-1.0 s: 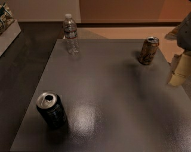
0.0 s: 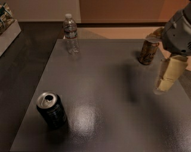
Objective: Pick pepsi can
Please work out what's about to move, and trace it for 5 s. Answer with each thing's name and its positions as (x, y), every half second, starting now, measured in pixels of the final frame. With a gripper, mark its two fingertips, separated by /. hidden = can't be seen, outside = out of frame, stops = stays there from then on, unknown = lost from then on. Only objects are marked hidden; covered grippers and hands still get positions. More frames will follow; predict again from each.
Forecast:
dark blue pepsi can: (52, 110) (52, 110) (52, 110) (52, 110) (52, 110) (52, 110) (52, 110) (52, 110) (52, 111) (48, 108) (47, 96)
robot gripper: (159, 92)/(147, 39) (141, 105)/(126, 47) (122, 118)/(103, 56) (104, 121)/(87, 63) (86, 125)/(71, 69) (72, 129)/(59, 75) (67, 134)/(55, 82) (60, 133)/(50, 87) (51, 124)/(47, 99) (47, 120)/(42, 94) (45, 108)/(41, 81)

